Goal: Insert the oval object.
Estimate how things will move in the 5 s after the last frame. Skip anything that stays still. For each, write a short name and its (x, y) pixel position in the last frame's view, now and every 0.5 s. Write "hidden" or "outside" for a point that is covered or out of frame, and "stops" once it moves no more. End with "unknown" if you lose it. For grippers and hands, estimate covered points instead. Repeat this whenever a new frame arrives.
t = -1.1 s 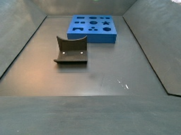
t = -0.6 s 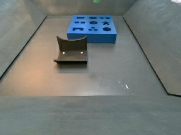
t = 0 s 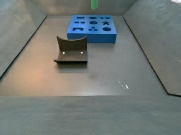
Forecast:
green oval peg: (94, 4) (91, 6) (92, 6) (92, 7) (93, 8) (93, 9) (93, 9) (93, 9) (94, 9) (96, 9) (96, 9)

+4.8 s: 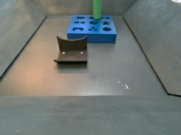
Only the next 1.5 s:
green oval peg: (98, 9) (94, 9) (93, 10) (92, 10)

